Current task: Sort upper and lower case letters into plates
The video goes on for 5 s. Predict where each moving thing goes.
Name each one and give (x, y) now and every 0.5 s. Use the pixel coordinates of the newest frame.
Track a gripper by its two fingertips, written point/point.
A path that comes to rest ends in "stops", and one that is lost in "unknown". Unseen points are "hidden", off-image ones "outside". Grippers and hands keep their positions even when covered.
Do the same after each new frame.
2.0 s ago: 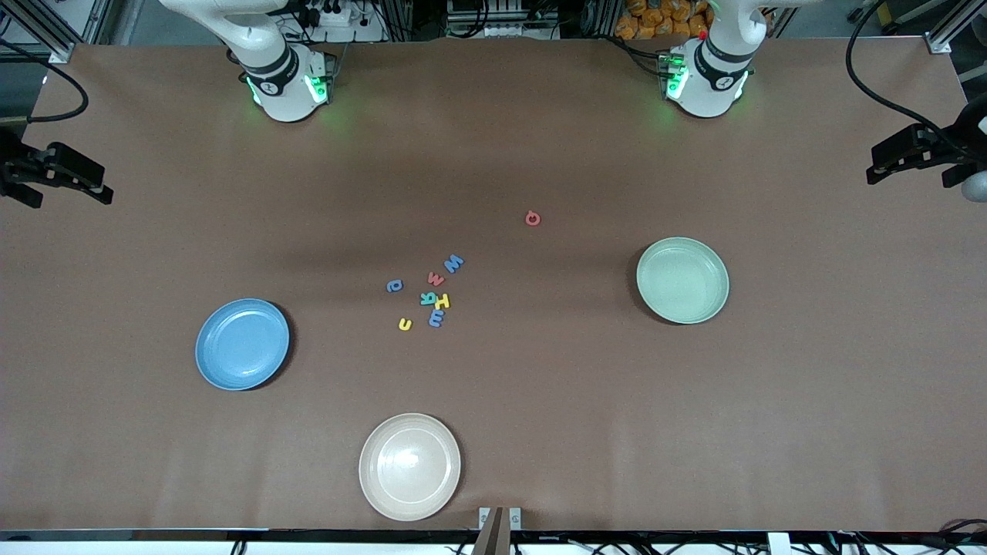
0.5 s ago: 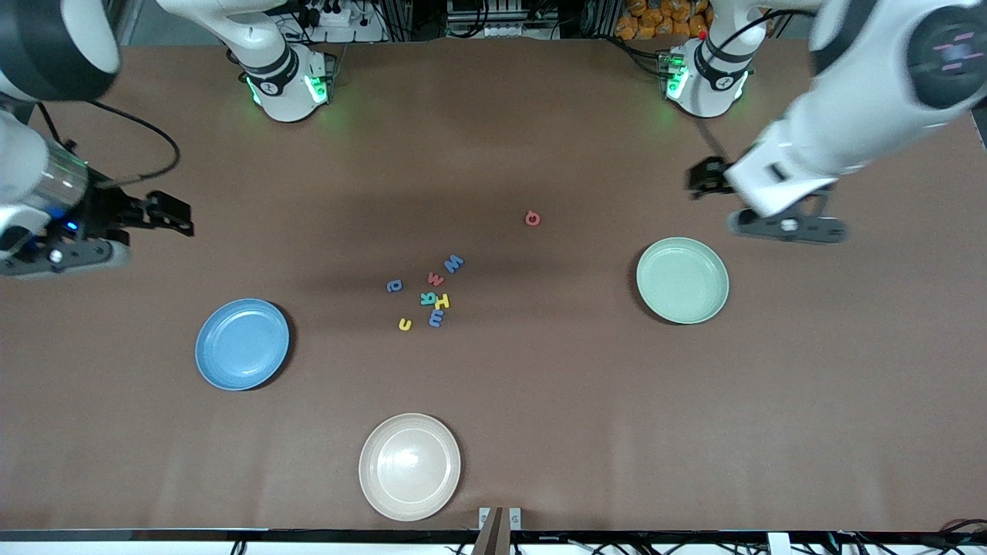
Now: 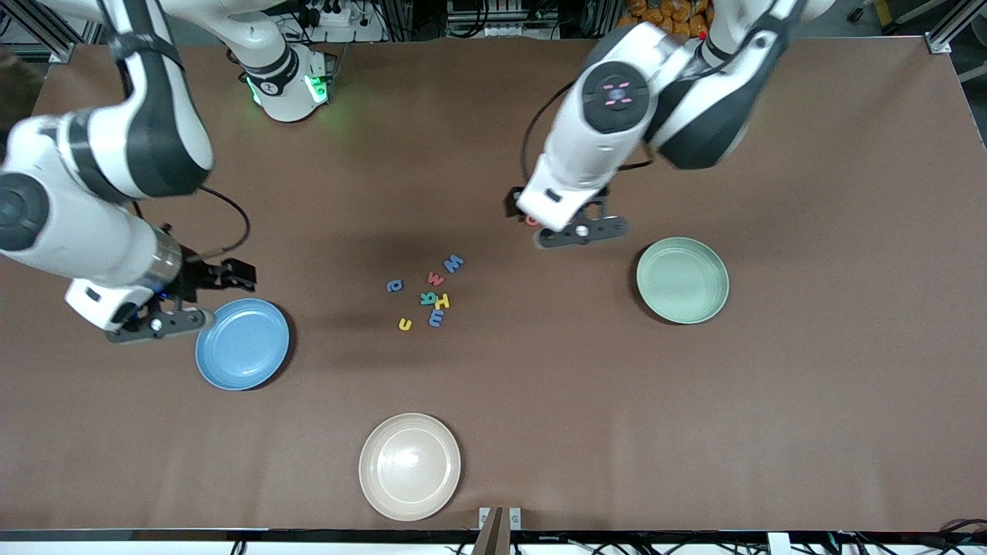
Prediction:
robot's left gripper: (523, 217)/(573, 209) (459, 244)/(501, 231) (455, 258)/(494, 248) (455, 247)/(490, 265) (447, 259)/(474, 285) (442, 257)/(469, 282) (440, 252)/(462, 274) (446, 259)/(457, 269) (450, 259)/(459, 268) (465, 253)/(475, 262) (519, 274)/(530, 284)
robot's right gripper: (197, 295)/(250, 285) (267, 327)/(315, 321) (307, 328)/(350, 329) (321, 323)/(362, 329) (325, 325)/(365, 332) (322, 326)/(363, 333) (319, 327)/(359, 335) (319, 327)/(359, 335) (319, 328)/(359, 335) (342, 324)/(383, 331) (369, 325)/(409, 332)

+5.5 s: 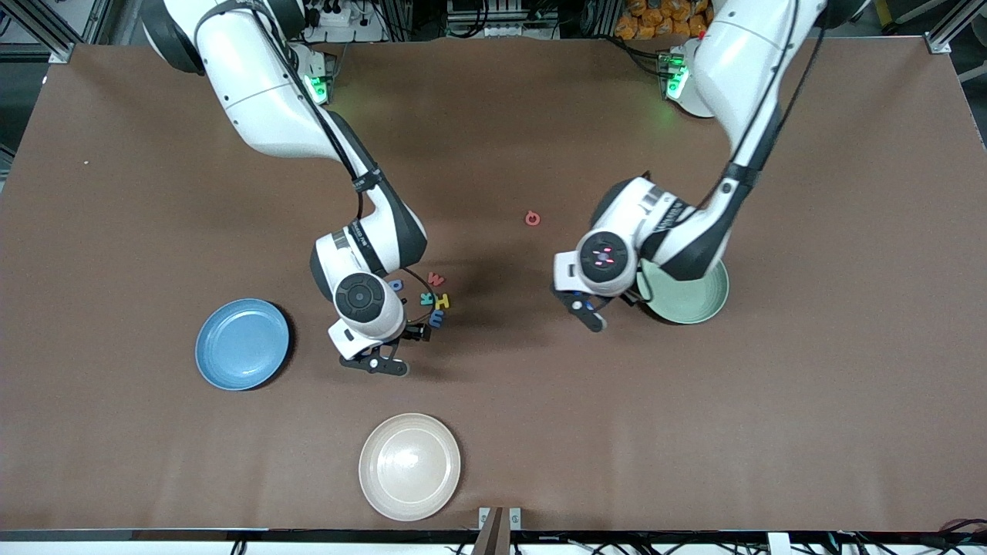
robot's left gripper: (603, 277)/(614, 287) (654, 280)/(664, 291) (658, 265)/(681, 286) (594, 236)/(628, 252) (513, 216)/(551, 213) (509, 205)/(543, 200) (518, 220)/(547, 214) (520, 223)/(539, 219) (527, 229)/(542, 226) (587, 250)/(603, 248) (665, 266)/(681, 268)
robot's right gripper: (377, 328)/(417, 335) (375, 332)/(414, 339) (379, 329)/(418, 337) (379, 325)/(417, 333) (380, 322)/(415, 329) (396, 324)/(407, 326) (373, 335)/(384, 337) (272, 345)/(284, 346) (224, 349)/(246, 348) (266, 346)/(309, 344) (349, 326)/(391, 328)

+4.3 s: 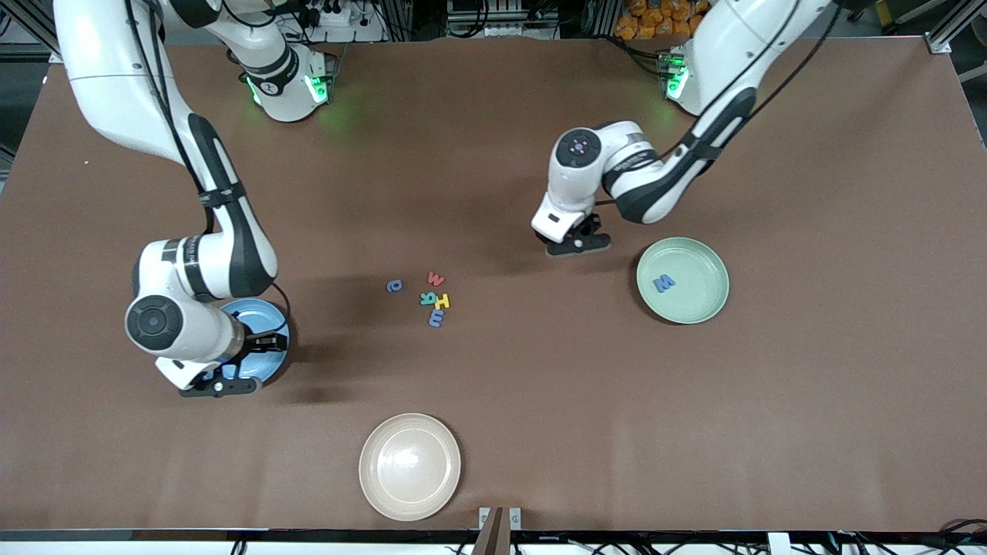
robot's left gripper: (558, 245)/(573, 243) (648, 264)/(665, 265) (662, 266)/(691, 269) (603, 256)/(645, 258) (582, 259)/(623, 259) (579, 257)/(621, 258) (577, 258)/(618, 259) (547, 266)/(589, 267) (509, 271)/(550, 265) (472, 281)/(508, 266) (453, 299)/(481, 275)
robot's right gripper: (240, 349)/(280, 347) (321, 336)/(363, 337) (389, 311)/(430, 316) (414, 311)/(453, 318) (418, 317)/(456, 325) (419, 316)/(456, 325) (432, 321)/(445, 324) (423, 322)/(434, 325) (343, 349)/(355, 351) (260, 360)/(272, 360) (251, 357)/(267, 355)

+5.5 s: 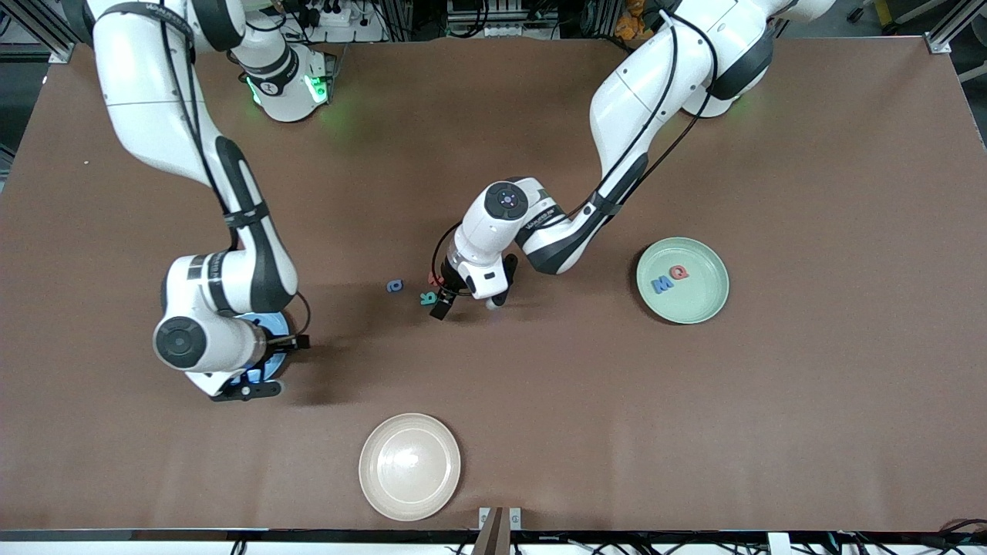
robot's left gripper: (433, 314)/(447, 282) (436, 327)/(433, 291) (441, 329)/(433, 293) (438, 321)/(432, 285) (438, 319)/(433, 283) (440, 318)/(435, 282) (454, 330)/(444, 293) (451, 325)/(444, 287) (441, 317)/(437, 279) (454, 331)/(448, 294) (449, 326)/(444, 289)
robot's right gripper: (258, 348)/(299, 344) (275, 342)/(318, 339) stops

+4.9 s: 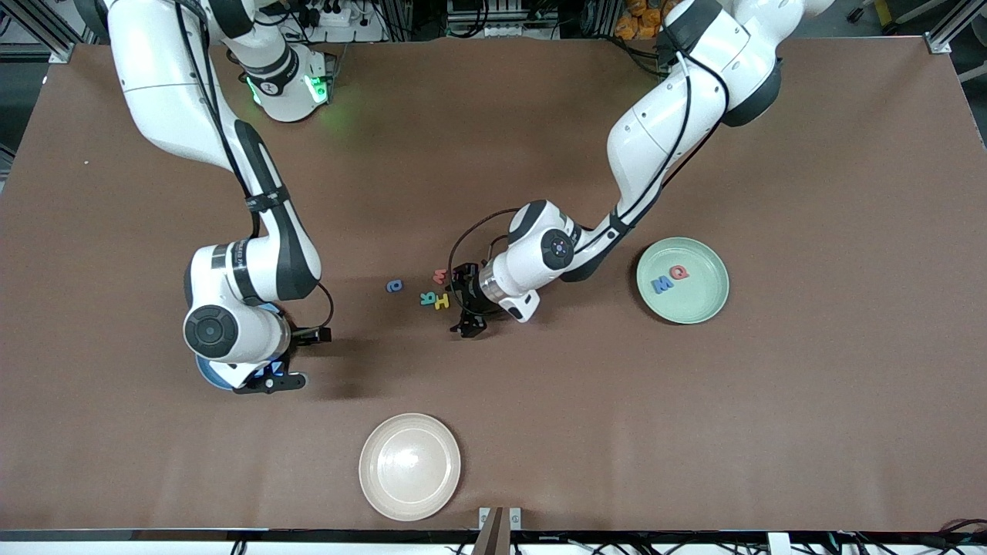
yellow letter H: (443, 301) (442, 301) (441, 302) (441, 303) (440, 304) (451, 308) (465, 311) (510, 297) (567, 277) (601, 271) (628, 269)
robot's left gripper: (452, 329)/(447, 291) (441, 322)/(437, 285) (437, 319)/(434, 293) (435, 316)/(434, 301) (435, 316)/(434, 301) (445, 321)/(444, 307) (459, 322)/(460, 307) (497, 311)/(499, 296) (559, 285)/(564, 271) (624, 271)/(632, 260) (647, 267)/(657, 256)
robot's right gripper: (279, 341)/(322, 337) (279, 341)/(322, 337) (280, 341)/(323, 336) (280, 341)/(323, 336) (281, 341)/(324, 336) (286, 340)/(329, 336) (318, 330)/(360, 327) (367, 303)/(407, 299) (366, 290)/(404, 286) (376, 286)/(414, 281) (377, 286)/(415, 280)

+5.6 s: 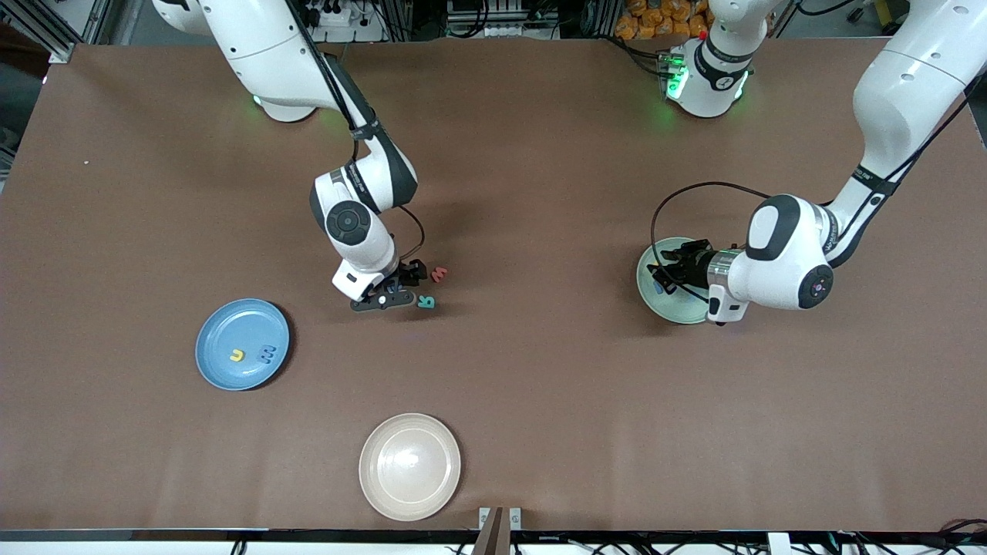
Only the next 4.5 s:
robot's left gripper: (650, 269)/(662, 256) (642, 277)/(666, 251) (572, 291)/(593, 258) (500, 308)/(513, 270) (455, 319)/(455, 279) (436, 325)/(427, 286) (429, 325)/(422, 287) (435, 327)/(429, 290) (430, 323)/(425, 286) (425, 319)/(421, 290)
robot's right gripper: (377, 287)/(415, 281) (390, 288)/(404, 285) (369, 303)/(385, 300) (267, 334)/(283, 330) (239, 337)/(258, 332) (234, 339)/(276, 327) stops

